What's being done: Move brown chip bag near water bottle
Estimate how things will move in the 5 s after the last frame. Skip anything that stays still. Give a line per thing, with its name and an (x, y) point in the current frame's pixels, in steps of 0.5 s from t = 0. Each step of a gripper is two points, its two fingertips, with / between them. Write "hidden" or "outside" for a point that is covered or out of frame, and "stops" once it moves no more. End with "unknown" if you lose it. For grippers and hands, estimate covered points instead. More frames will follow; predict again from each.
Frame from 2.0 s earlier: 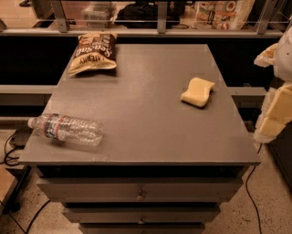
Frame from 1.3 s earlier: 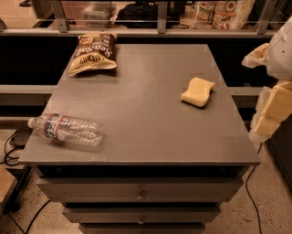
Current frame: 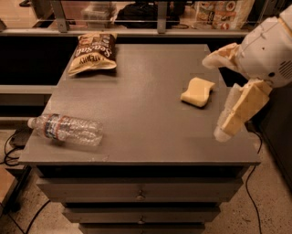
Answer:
robot gripper with yellow fingers: (219, 136)/(205, 63) (192, 128)/(199, 62) (169, 113)/(193, 55) (155, 101)/(183, 52) (141, 89)/(172, 48) (125, 83)/(156, 47) (108, 77)/(139, 44) (104, 76)/(134, 45) (95, 75)/(125, 45) (87, 73)/(117, 45) (83, 72)/(111, 45)

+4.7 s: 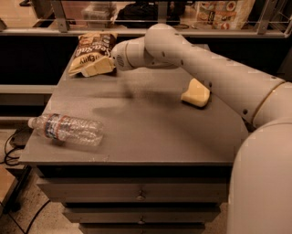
brown chip bag: (94, 53) (94, 53) (94, 53) (92, 52) (94, 52) (96, 53) (98, 54) (98, 56) (94, 62) (87, 74) (84, 84)
robot gripper with yellow fingers: (84, 73)/(114, 45) (82, 71)/(109, 45) (80, 69)/(105, 44) (89, 61)/(99, 56) (95, 56)/(101, 56) (98, 53)/(103, 53) (100, 50)/(105, 51) (100, 50)/(105, 50) (96, 55)/(100, 56) (89, 69)/(94, 69) (85, 82)/(90, 81)

